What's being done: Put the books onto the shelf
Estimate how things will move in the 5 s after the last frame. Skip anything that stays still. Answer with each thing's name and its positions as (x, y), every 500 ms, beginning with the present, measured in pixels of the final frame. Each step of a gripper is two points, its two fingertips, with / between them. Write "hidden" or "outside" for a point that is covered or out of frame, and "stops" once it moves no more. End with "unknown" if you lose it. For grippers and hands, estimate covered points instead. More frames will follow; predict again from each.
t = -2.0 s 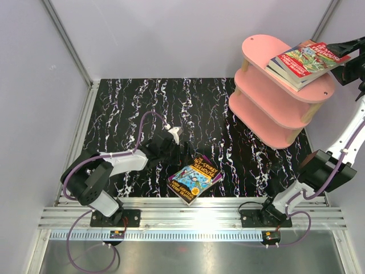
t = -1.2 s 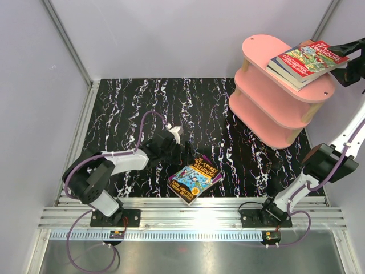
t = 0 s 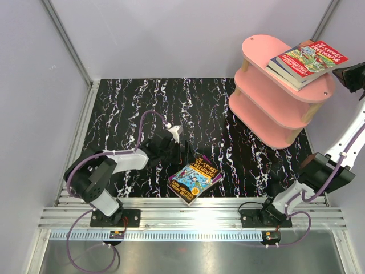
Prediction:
black paperback book: (194, 180) (194, 180) (194, 180) (194, 180) (194, 180) (194, 180) (193, 184) (194, 188) (198, 187) (204, 185) (205, 179)
robot's left gripper: (181, 159)/(195, 160) (184, 156)/(198, 158) (185, 156)/(199, 157) (185, 156)/(199, 157) (185, 160)/(200, 161) (180, 169)/(197, 171) (180, 173)/(197, 176) (179, 176)/(197, 180) (181, 175)/(200, 178) (182, 156)/(199, 160) (195, 157)/(203, 162)
robot's right gripper: (336, 72)/(336, 72) (335, 68)/(335, 68) (329, 82)/(329, 82) (272, 124)/(275, 127) (221, 158)/(234, 166) (210, 172)/(222, 181) (202, 173)/(215, 181) (210, 177)/(212, 178) (214, 177)/(215, 178) (218, 173)/(220, 173) (219, 163)/(221, 164)

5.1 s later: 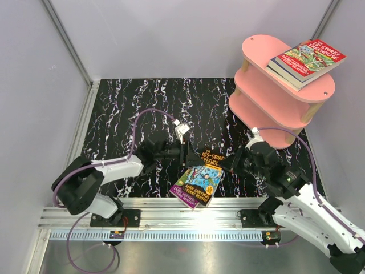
black paperback book: (205, 178) (209, 178) (208, 178) (222, 159) (246, 132) (259, 116) (262, 99) (263, 94) (262, 99) (250, 116) (238, 134)
robot's left gripper: (202, 159)/(206, 162) (203, 161)/(204, 162) (205, 167)/(205, 167) (215, 149)/(216, 149) (243, 121)/(244, 121) (253, 106)/(254, 105) (250, 90)/(251, 88) (251, 90)/(254, 86) (242, 98)/(254, 86) (235, 102)/(249, 91) (235, 105)/(240, 101)
robot's right gripper: (219, 163)/(221, 164) (222, 164)/(224, 165) (220, 165)/(222, 166) (234, 152)/(250, 158) (262, 154)/(278, 161) (268, 160)/(283, 166) (272, 162)/(286, 169) (272, 163)/(286, 170) (272, 165)/(286, 171) (270, 165)/(285, 172) (270, 167)/(284, 173)

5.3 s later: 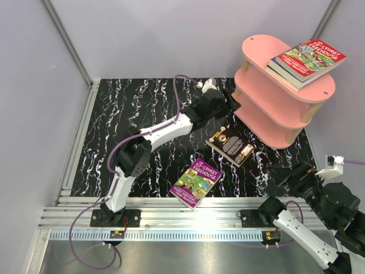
purple paperback book: (196, 183) (195, 182) (195, 181) (194, 180) (202, 175) (211, 168) (229, 149) (247, 130) (263, 107) (269, 94) (266, 103)
robot's left gripper: (227, 111)/(239, 105) (188, 143)/(204, 139) (181, 160)/(196, 157) (201, 163)/(213, 163) (202, 167)/(214, 165) (209, 168)/(211, 170) (215, 170)/(215, 170) (251, 122)/(252, 122) (261, 105)/(262, 103) (267, 94)/(271, 89) (256, 104)/(269, 93)
robot's right gripper: (269, 166)/(283, 173) (222, 163)/(239, 170) (203, 173)/(218, 183) (205, 176)/(211, 180) (216, 175)/(220, 178) (220, 164)/(224, 166) (223, 161)/(236, 166) (264, 145)/(277, 153) (280, 153)/(293, 161) (284, 156)/(297, 163) (289, 160)/(301, 167)

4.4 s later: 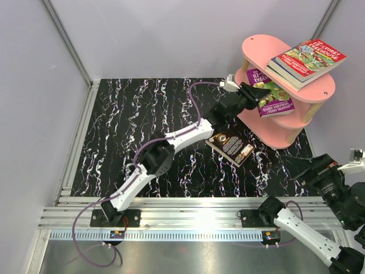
purple paperback book: (270, 93) (266, 102) (265, 104) (265, 103) (267, 100) (268, 98) (268, 100) (266, 101) stops
robot's left gripper: (266, 93)/(268, 90) (258, 103)/(270, 92) (255, 105)/(268, 94) (257, 104)/(271, 94) (255, 103)/(271, 95) (256, 100)/(271, 91) (257, 101)/(271, 93) (244, 109)/(260, 105) (239, 109)/(255, 105) (240, 106)/(255, 102) (239, 104)/(250, 100)
robot's right gripper: (283, 155)/(295, 163) (290, 160)/(302, 167) (287, 160)/(299, 168) (288, 162)/(300, 169) (287, 164)/(300, 171) (284, 164)/(297, 171) (269, 150)/(269, 150) (248, 124)/(248, 124) (254, 119)/(254, 119) (256, 119)/(256, 119) (266, 121)/(266, 121)

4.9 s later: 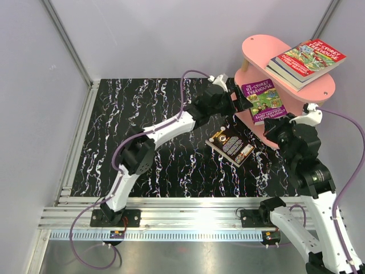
black paperback book: (230, 146) (230, 146) (230, 146) (230, 146) (230, 146) (230, 146) (230, 146) (229, 145) (224, 141) (220, 138) (216, 142)
purple paperback book: (264, 102) (264, 102) (264, 102) (267, 101) (272, 100) (275, 98) stops
robot's left gripper: (236, 109)/(251, 104) (240, 95)/(240, 95) (245, 105)/(245, 105) (254, 108)/(254, 108) (262, 106)/(262, 106) (261, 105)/(261, 105) (206, 114)/(212, 112) (205, 127)/(213, 126) (207, 128)/(214, 126) (209, 129)/(215, 128) (205, 136)/(210, 135)
robot's right gripper: (266, 119)/(266, 119) (271, 125)/(271, 125) (304, 124)/(304, 124) (306, 128)/(306, 128) (307, 131)/(307, 131) (297, 132)/(298, 133) (241, 149)/(258, 157) (235, 146)/(252, 157) (230, 149)/(244, 160) (233, 151)/(233, 151) (220, 153)/(220, 153)

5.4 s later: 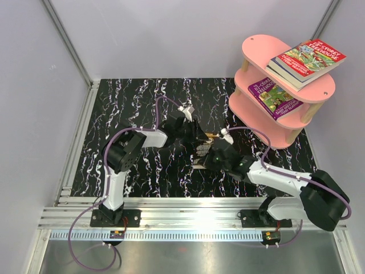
black paperback book: (208, 151) (205, 154) (205, 154) (205, 151) (210, 157) (216, 166) (219, 171) (220, 173) (223, 176) stops
robot's left gripper: (203, 140)/(208, 139) (195, 146)/(200, 145) (182, 153)/(188, 152) (188, 153)/(193, 153) (196, 144)/(199, 143) (207, 148)/(210, 147) (210, 155)/(213, 155) (196, 157)/(210, 161) (207, 168)/(219, 175) (210, 168)/(222, 176) (206, 162)/(219, 170)
robot's right gripper: (199, 162)/(199, 162) (197, 163)/(207, 167) (220, 148)/(232, 155) (211, 149)/(221, 155) (214, 147)/(220, 152) (199, 156)/(203, 159) (212, 149)/(219, 153) (225, 162)/(236, 169) (224, 166)/(236, 174) (224, 168)/(234, 176) (232, 177)/(241, 184)

